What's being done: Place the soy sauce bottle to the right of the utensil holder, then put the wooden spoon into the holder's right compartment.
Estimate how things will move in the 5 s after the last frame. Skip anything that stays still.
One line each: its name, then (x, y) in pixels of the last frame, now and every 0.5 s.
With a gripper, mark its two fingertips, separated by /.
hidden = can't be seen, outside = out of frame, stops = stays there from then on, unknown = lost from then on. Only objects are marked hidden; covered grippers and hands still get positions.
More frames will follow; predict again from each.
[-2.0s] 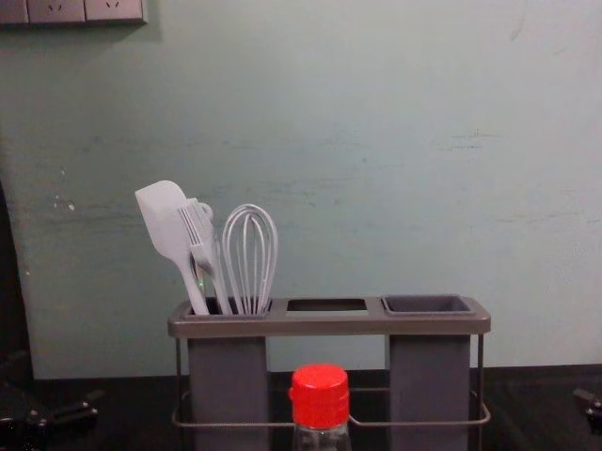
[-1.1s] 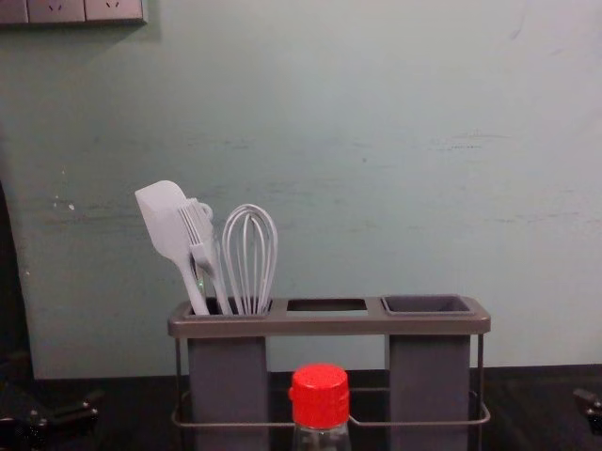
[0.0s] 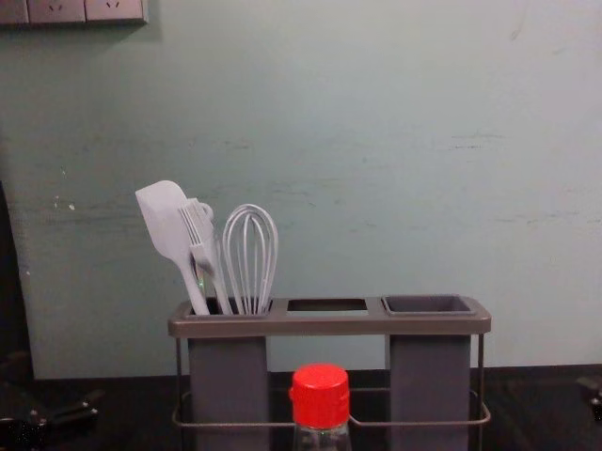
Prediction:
glass soy sauce bottle with red cap: (321, 418) (321, 418) (321, 418) (321, 418) (321, 418) (321, 418) (321, 418) (321, 418) (324, 414) (328, 407) (333, 401)
robot's right gripper: (587, 390)/outside outside outside (534, 413)/(557, 353) outside/(456, 385) outside/(384, 385) (295, 441)/(338, 372) (272, 439)/(319, 373) (277, 428)/(312, 378) (289, 413)/(307, 388) (291, 373)/(308, 347)

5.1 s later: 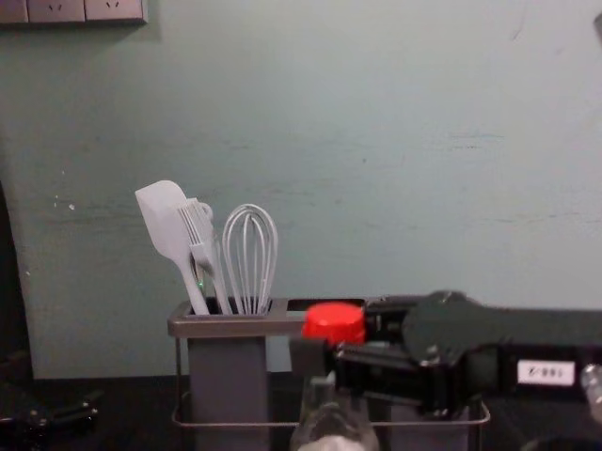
glass soy sauce bottle with red cap: (334, 399) (426, 392) (519, 384) (589, 378) (573, 377) (557, 376) (550, 377) (546, 378) (541, 379) stops
robot's right gripper: (296, 358)/(313, 333) (434, 296)/(446, 273) (557, 296)/(567, 275) (580, 309)/(595, 292) (559, 304)/(576, 290) (533, 308)/(551, 296) (520, 313)/(538, 301) (517, 317)/(535, 306) (509, 320)/(539, 302) (502, 326)/(550, 297) (507, 320)/(555, 292)

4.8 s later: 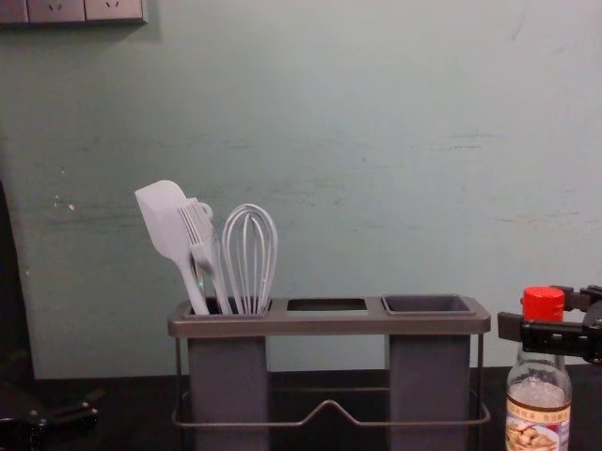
robot's right gripper: (502, 326)/(550, 297) (525, 285)/(573, 259) (517, 267)/(564, 237) (411, 449)/(461, 390) outside outside outside outside outside outside outside

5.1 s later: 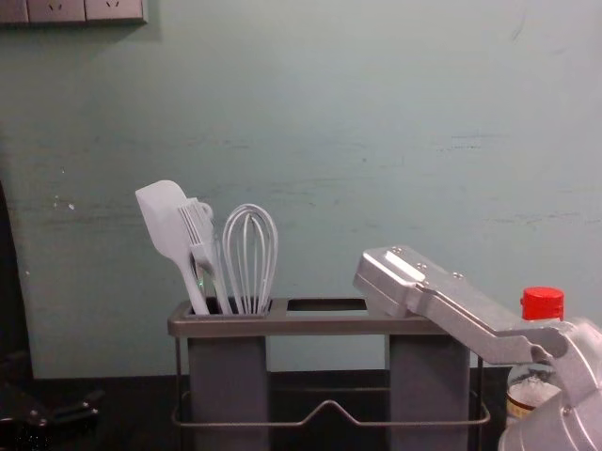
wooden spoon: hidden hidden (414, 412) (437, 280) (425, 184) (395, 159) (380, 165) (381, 184) (386, 203) (392, 224) (397, 251)
robot's right gripper: outside outside (338, 368)/(392, 338) (356, 189)/(395, 168) (352, 83)/(391, 68) (327, 79)/(366, 57) (318, 99)/(357, 77) (317, 115)/(355, 92) (328, 135)/(366, 110) (348, 160)/(385, 134) (359, 186)/(395, 156)

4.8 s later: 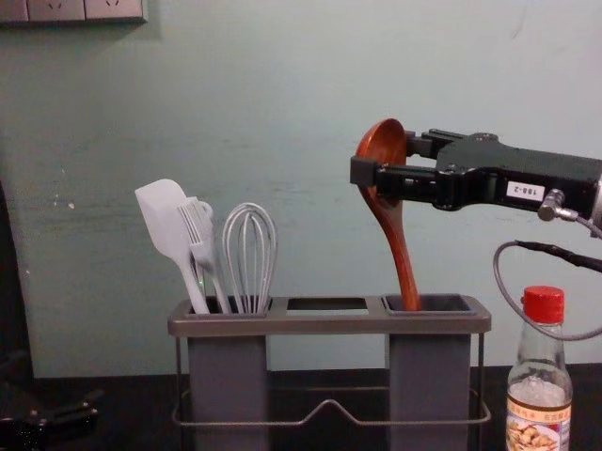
wooden spoon: (395, 237) (400, 272) (403, 288) (409, 308) (421, 328) (440, 329) (449, 329) stops
robot's right gripper: (356, 171)/(392, 144) (368, 205)/(404, 173) (381, 225)/(417, 192) (382, 232)/(417, 199) (380, 235)/(422, 196) (382, 218)/(426, 179) (417, 167)/(472, 138) (523, 183)/(597, 160) outside outside outside

